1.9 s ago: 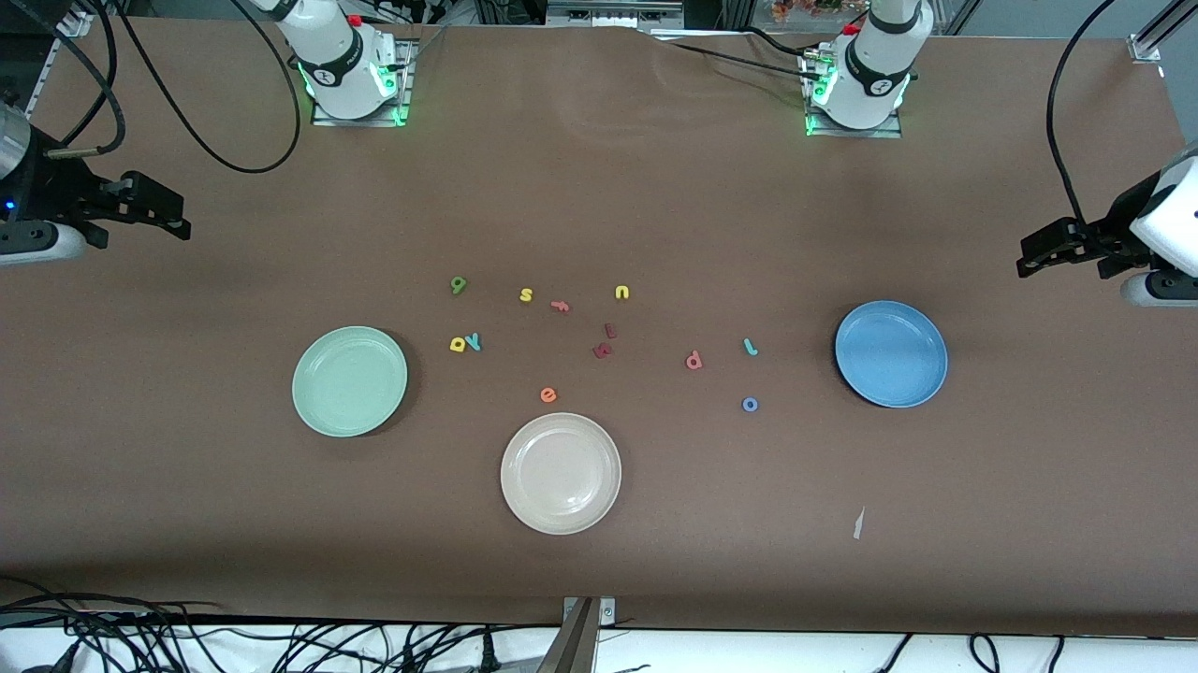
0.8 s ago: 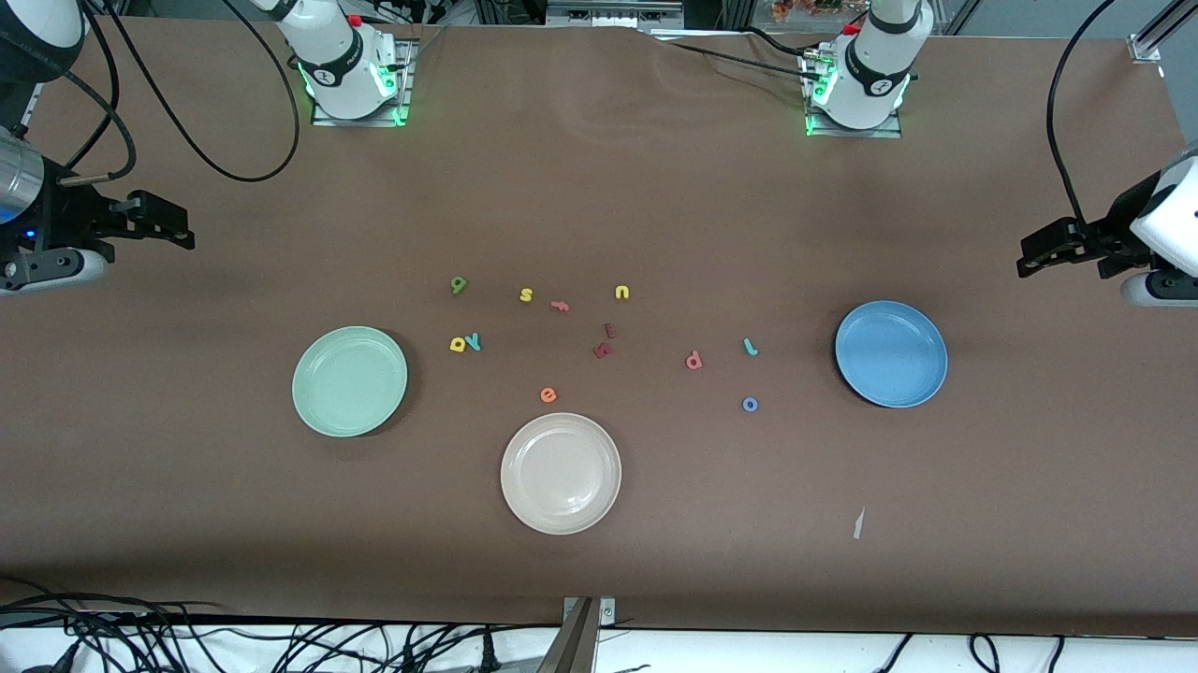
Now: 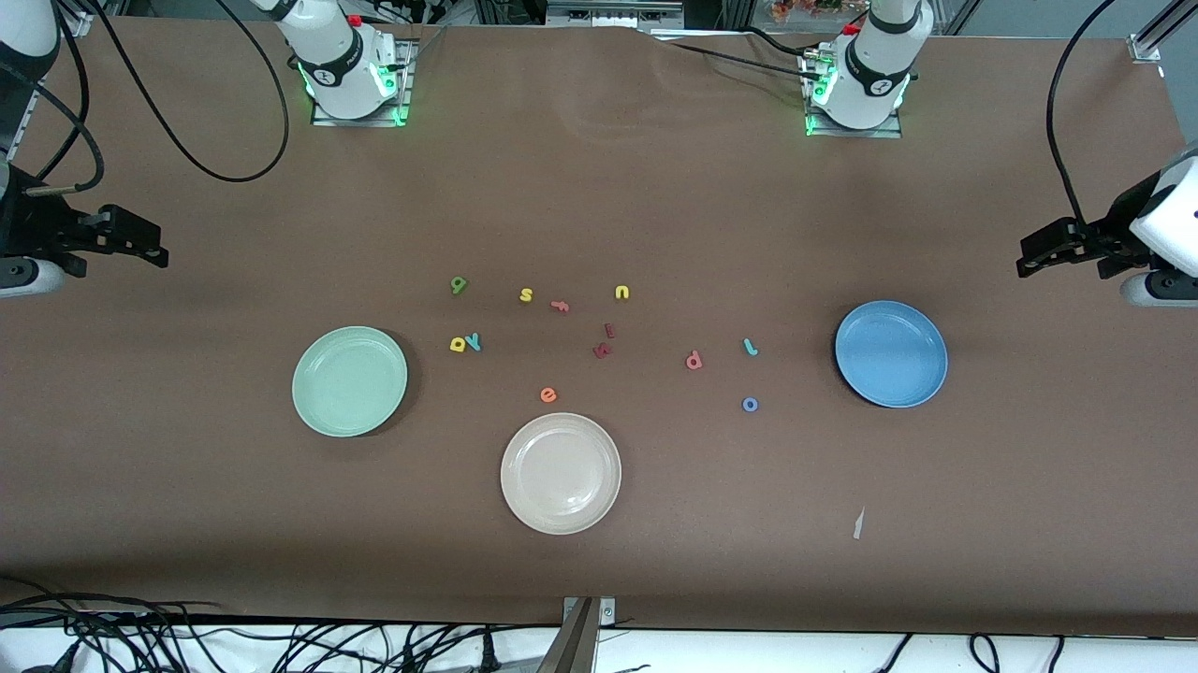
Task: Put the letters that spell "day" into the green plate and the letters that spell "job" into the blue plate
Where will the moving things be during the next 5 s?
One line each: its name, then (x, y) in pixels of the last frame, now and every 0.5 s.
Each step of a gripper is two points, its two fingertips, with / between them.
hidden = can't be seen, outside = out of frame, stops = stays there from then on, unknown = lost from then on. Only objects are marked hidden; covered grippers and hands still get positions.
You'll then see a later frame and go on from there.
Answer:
robot's right gripper: (90, 270)/(164, 261) (107, 275)/(179, 265) (119, 277)/(189, 267) (156, 284)/(226, 274) (154, 290)/(224, 282) (162, 297)/(232, 288) (166, 299)/(235, 290) (167, 299)/(236, 290) (184, 303)/(251, 295) (200, 295)/(266, 286) (226, 284)/(293, 279)

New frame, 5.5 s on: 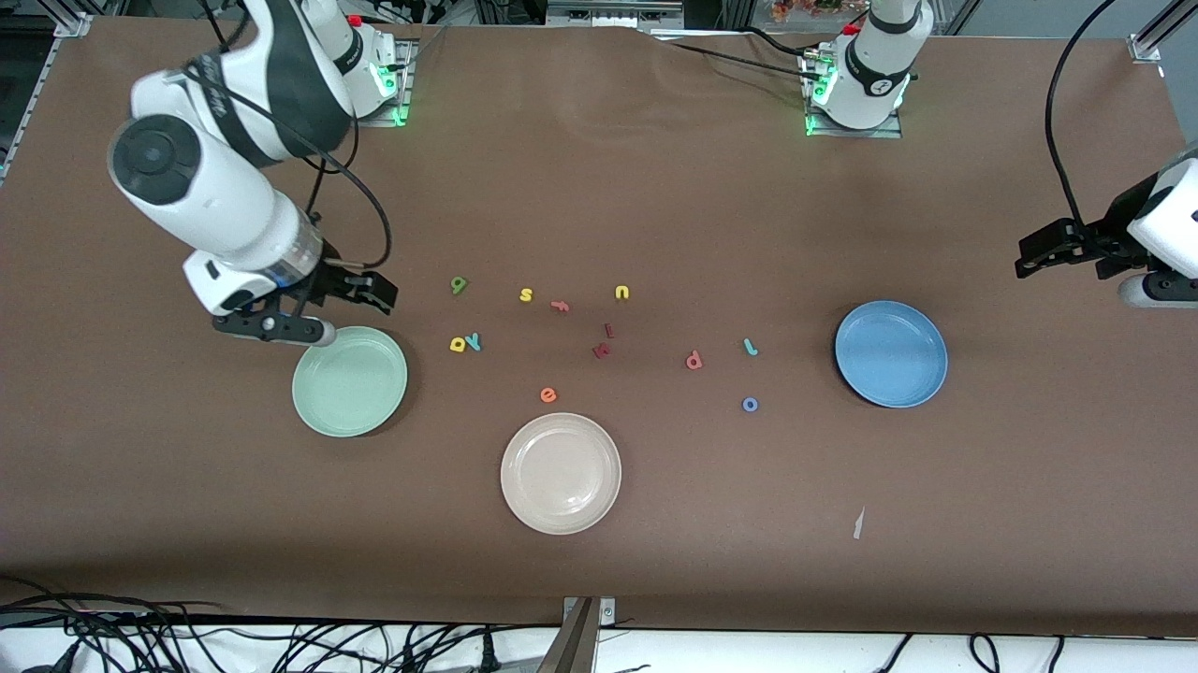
green letter d: (459, 284) (459, 284) (459, 284) hidden (459, 284) (459, 284) (459, 284) (459, 284) (445, 285) (429, 287) (412, 288)
robot's left gripper: (1019, 270)/(1094, 271) (1019, 270)/(1094, 271) (992, 285)/(1062, 287) (897, 324)/(959, 333) (801, 363)/(856, 362) (746, 380)/(795, 371) (727, 366)/(772, 354) (721, 357)/(758, 345) (729, 348)/(751, 341) (738, 345)/(743, 343) (769, 347)/(775, 345)
robot's right gripper: (324, 301)/(385, 309) (400, 313)/(448, 331) (422, 309)/(464, 326) (437, 292)/(477, 310) (436, 277)/(474, 295) (449, 272)/(481, 287) (448, 273)/(480, 288) (451, 279)/(472, 288) (450, 287)/(461, 291) (450, 289)/(461, 293) (405, 292)/(418, 296)

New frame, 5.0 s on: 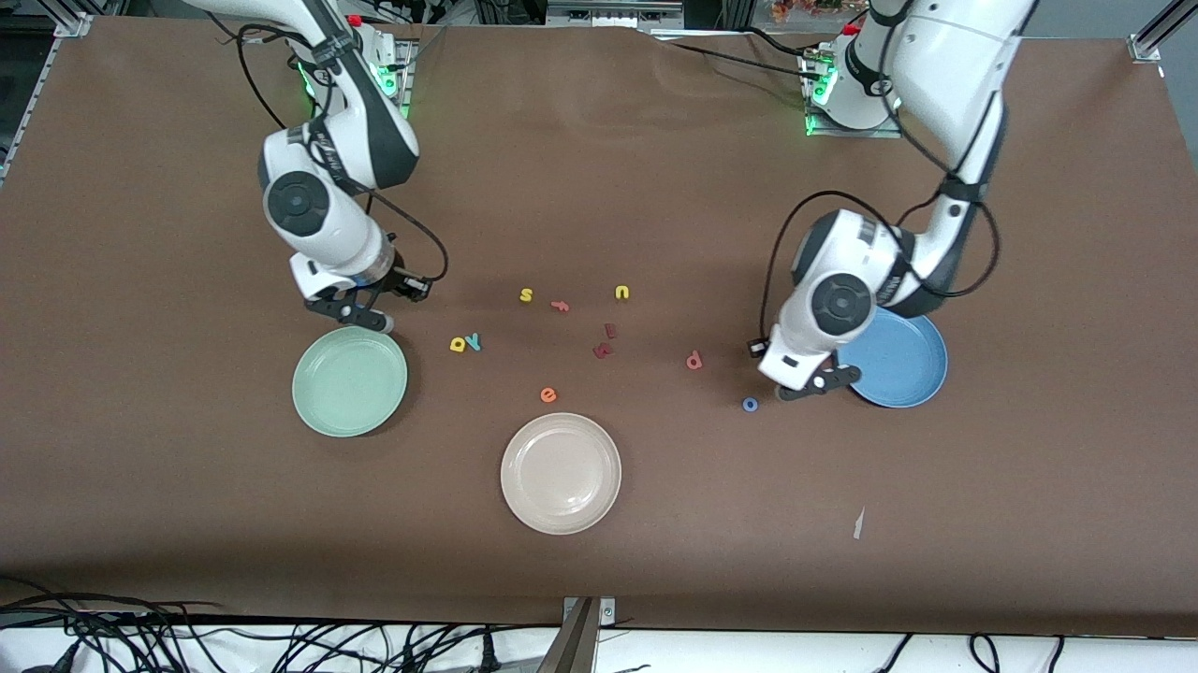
green letter d: (412, 288) (354, 330) (352, 357) hidden (352, 363) (352, 363) (352, 363) (352, 363) hidden hidden (352, 363)
yellow letter a: (457, 344) (457, 344) (457, 344) (457, 344) (457, 344) (457, 344) hidden hidden hidden hidden (384, 348)
robot's left gripper: (772, 347)/(777, 346) (882, 360)/(888, 361) (867, 361)/(896, 368) (773, 395)/(824, 388) (743, 417)/(790, 402) (731, 419)/(772, 407) (728, 405)/(763, 395) (729, 402)/(756, 394) (735, 402)/(755, 396) (750, 402)/(764, 398) (833, 386)/(848, 386)
robot's right gripper: (403, 292)/(416, 297) (345, 337)/(359, 339) (329, 355)/(366, 361) (406, 334)/(440, 348) (433, 347)/(463, 362) (439, 347)/(467, 360) (441, 345)/(468, 358) (448, 344)/(471, 355) (455, 346)/(468, 352) (443, 340)/(457, 346) (384, 348)/(400, 353)

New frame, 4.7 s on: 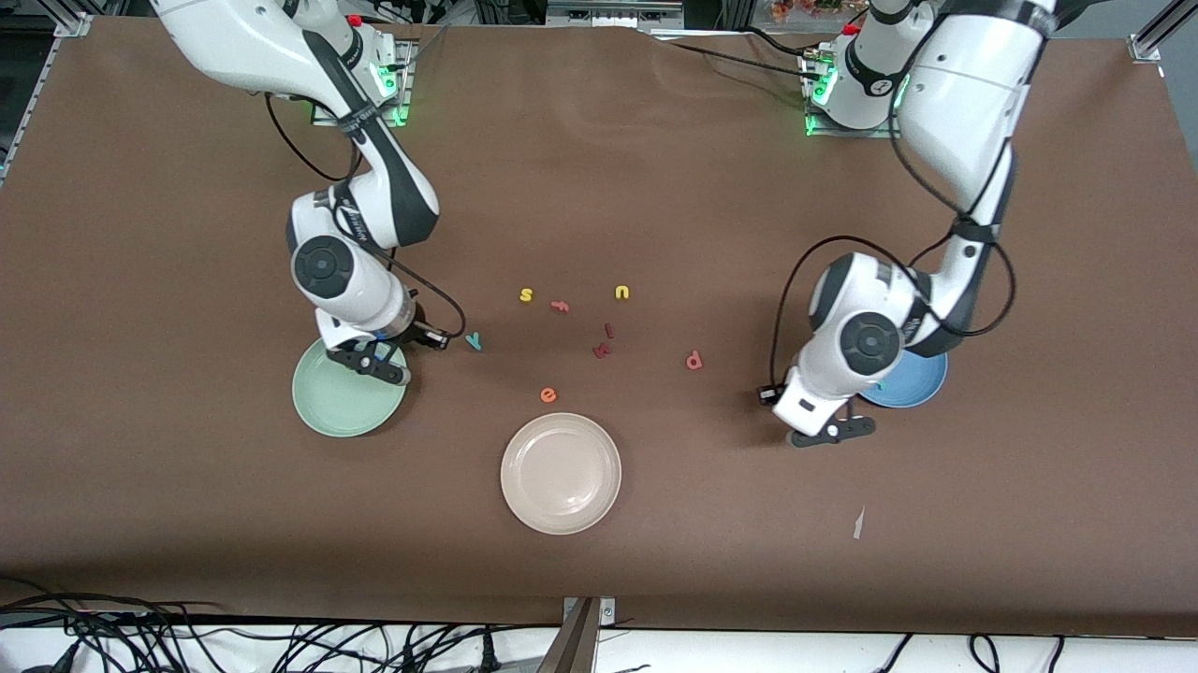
red letter b: (694, 359) (694, 359) (694, 359) (694, 359) hidden hidden hidden hidden hidden hidden (878, 344)
robot's left gripper: (778, 399)/(792, 397) (874, 375)/(889, 378) (889, 356)/(912, 361) (832, 365)/(884, 366) (710, 372)/(759, 362) (681, 372)/(726, 358) (678, 366)/(712, 354) (684, 369)/(697, 363) (719, 379)/(733, 374) (836, 371)/(851, 371) (878, 339)/(896, 344)
robot's right gripper: (421, 339)/(436, 345) (367, 353)/(384, 357) (348, 356)/(379, 363) (404, 338)/(436, 350) (441, 334)/(471, 350) (455, 337)/(483, 355) (457, 332)/(484, 350) (460, 334)/(483, 349) (464, 336)/(479, 347) (464, 335)/(479, 345) (418, 343)/(436, 352)

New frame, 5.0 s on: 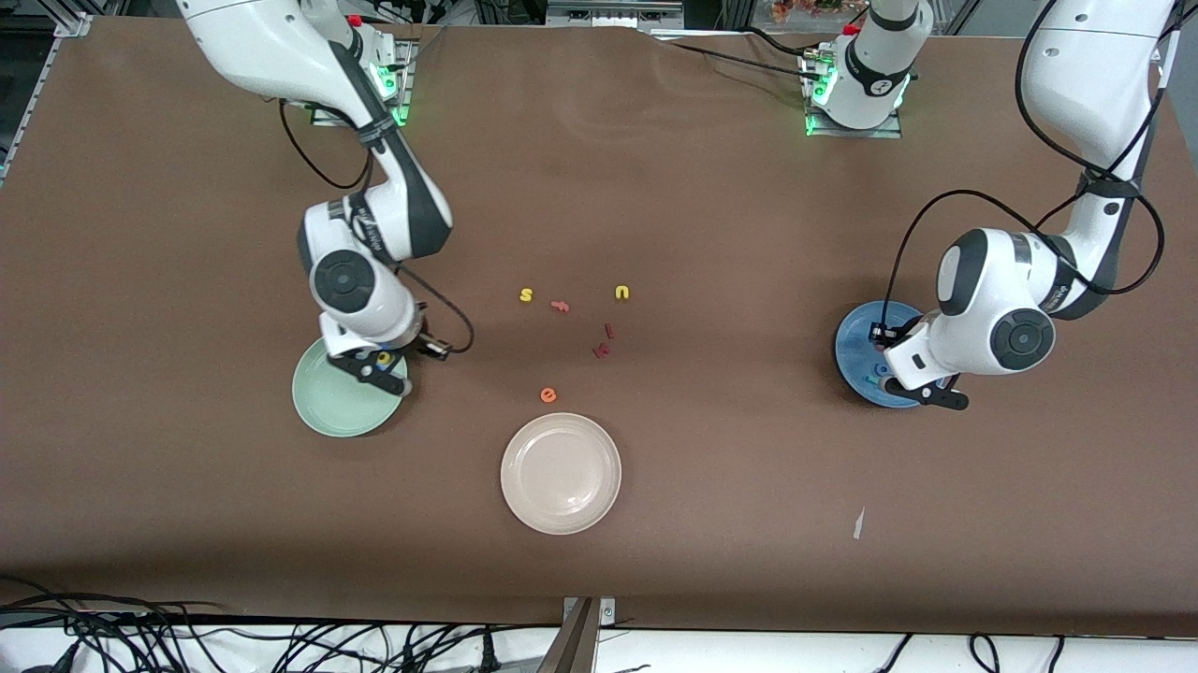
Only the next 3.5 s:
robot's left gripper: (878, 339)/(897, 343) (899, 335)/(951, 348) (942, 343)/(999, 354) (1006, 335)/(1070, 342) (1041, 258)/(1123, 271) (1006, 246)/(1083, 259) stops
robot's right gripper: (415, 344)/(434, 352) (352, 361)/(373, 368) (330, 350)/(378, 367) (294, 332)/(352, 348) (219, 276)/(289, 275) (184, 264)/(259, 257) (158, 256)/(234, 248) (151, 257)/(229, 249)

